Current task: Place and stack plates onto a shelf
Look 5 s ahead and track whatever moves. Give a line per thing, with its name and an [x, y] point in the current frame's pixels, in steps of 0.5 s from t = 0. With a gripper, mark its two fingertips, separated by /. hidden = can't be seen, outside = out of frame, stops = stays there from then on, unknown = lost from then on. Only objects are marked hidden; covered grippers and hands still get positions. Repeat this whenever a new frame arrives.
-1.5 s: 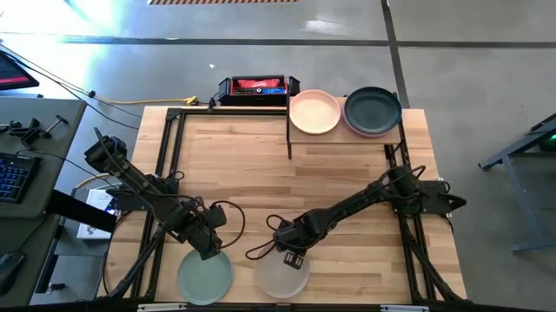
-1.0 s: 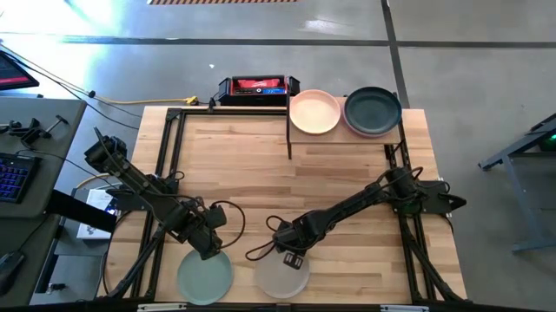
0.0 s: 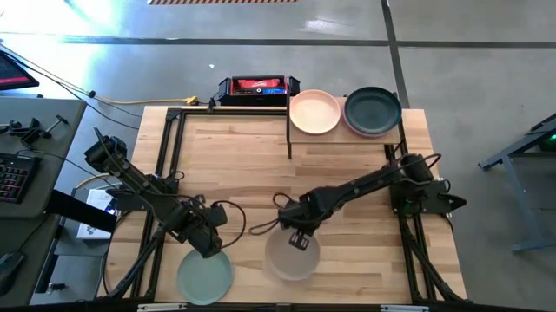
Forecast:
light grey plate: [292, 254] [297, 210] [302, 166] [307, 122] [313, 108] [316, 105] [316, 108] stops
robot's left gripper: [214, 222]/[216, 230] [220, 212]/[223, 219] [228, 186]/[231, 193] [227, 161]/[230, 167] [223, 148]/[227, 154] stops
robot's right gripper: [304, 229]/[304, 229] [309, 201]/[309, 201] [317, 149]/[317, 149] [328, 112]/[328, 112] [340, 96]/[340, 96] [338, 98]/[338, 98] stops

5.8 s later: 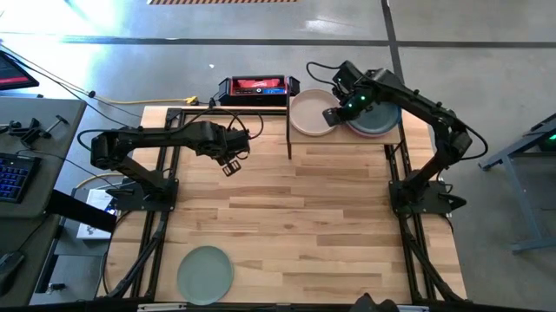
light green plate: [205, 275] [205, 275] [205, 275] [205, 275] [205, 275] [205, 275] [205, 275] [205, 275] [205, 275] [206, 274] [215, 264]
robot's left gripper: [222, 148]/[226, 154] [222, 148]/[226, 154] [219, 165]/[222, 171] [212, 193]/[214, 199] [206, 222]/[206, 229] [202, 234]/[202, 243] [201, 240]/[201, 250] [199, 239]/[199, 248] [200, 241]/[201, 250] [201, 245]/[201, 246] [207, 240]/[207, 240]
robot's right gripper: [334, 123]/[339, 121] [334, 124]/[339, 122] [329, 136]/[334, 134] [323, 153]/[328, 150] [321, 169]/[326, 166] [321, 184]/[326, 180] stops

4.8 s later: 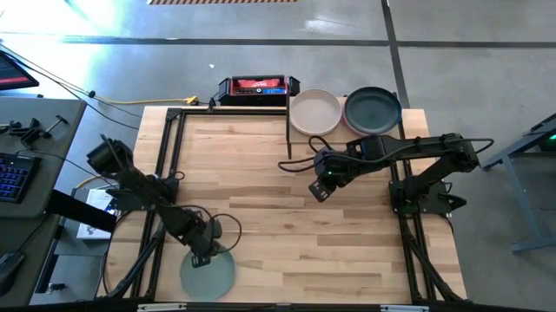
light green plate: [208, 272] [227, 248] [246, 214] [254, 198] [256, 193] [264, 190] [266, 188] [267, 186] [271, 188] [275, 191] [284, 184]
robot's left gripper: [203, 244]/[203, 245] [216, 226]/[216, 226] [227, 199]/[227, 199] [235, 185]/[235, 185] [236, 179]/[236, 179] [244, 174]/[244, 174] [247, 169]/[247, 169] [249, 168]/[249, 168] [251, 167]/[252, 169] [257, 168]/[260, 172] [255, 161]/[258, 165]
robot's right gripper: [320, 187]/[325, 182] [315, 187]/[321, 182] [298, 184]/[304, 179] [287, 180]/[293, 176] [283, 180]/[289, 176] [284, 178]/[290, 174] [292, 179]/[296, 176] [292, 178]/[293, 178] [292, 177]/[292, 177] [294, 177]/[294, 177] [302, 177]/[302, 177]

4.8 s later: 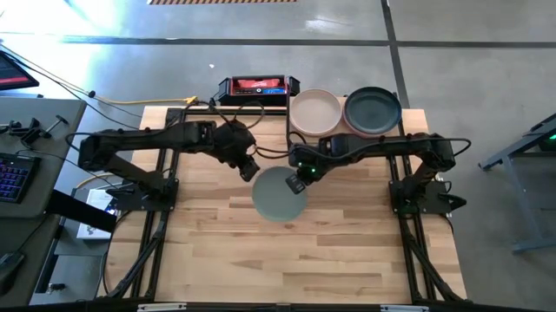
light green plate: [280, 194] [291, 170] [305, 132] [315, 99] [316, 95] [316, 98] [315, 101] [315, 106] [316, 110] stops
robot's left gripper: [256, 165]/[259, 169] [254, 160]/[257, 164] [254, 157]/[257, 161] stops
robot's right gripper: [301, 178]/[301, 178] [313, 158]/[313, 158] [327, 122]/[327, 122] [340, 95]/[340, 95] [337, 81]/[337, 81] [341, 83]/[341, 83] [338, 97]/[338, 97] [338, 102]/[338, 102] [337, 102]/[340, 102] [338, 110]/[342, 110] [336, 113]/[340, 112]

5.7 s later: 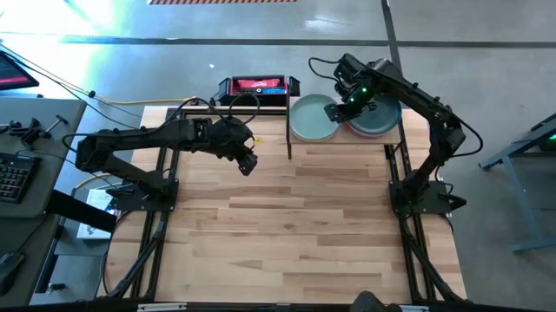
robot's right gripper: [338, 123]/[340, 122] [337, 121]/[339, 121] [338, 121]/[340, 120] [337, 122]/[341, 121] [344, 118]/[344, 118] [341, 113]/[341, 113] [342, 106]/[342, 106] [338, 111]/[338, 111] [339, 114]/[339, 114] [340, 112]/[341, 112] [338, 111]/[343, 110]

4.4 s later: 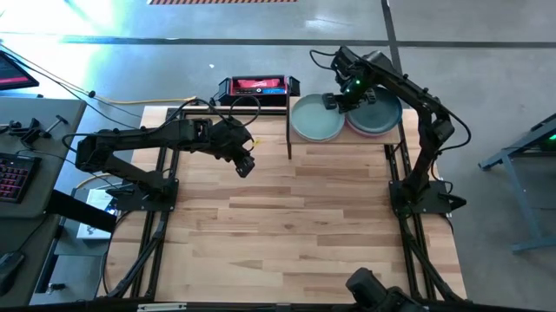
robot's left gripper: [250, 155]/[253, 159] [250, 155]/[253, 159] [250, 155]/[253, 159] [250, 155]/[253, 159] [250, 155]/[253, 159] [247, 155]/[251, 160] [232, 143]/[235, 148] [222, 134]/[224, 139] [223, 147]/[224, 152] [225, 161]/[226, 166] [224, 164]/[226, 169]
robot's right gripper: [341, 112]/[341, 112] [338, 112]/[343, 111] [334, 120]/[339, 118] [326, 134]/[331, 132] [325, 138]/[330, 135] [328, 133]/[333, 130] [324, 118]/[326, 113] [331, 134]/[333, 128] [332, 161]/[332, 156] [331, 177]/[330, 172] [334, 182]/[333, 178]

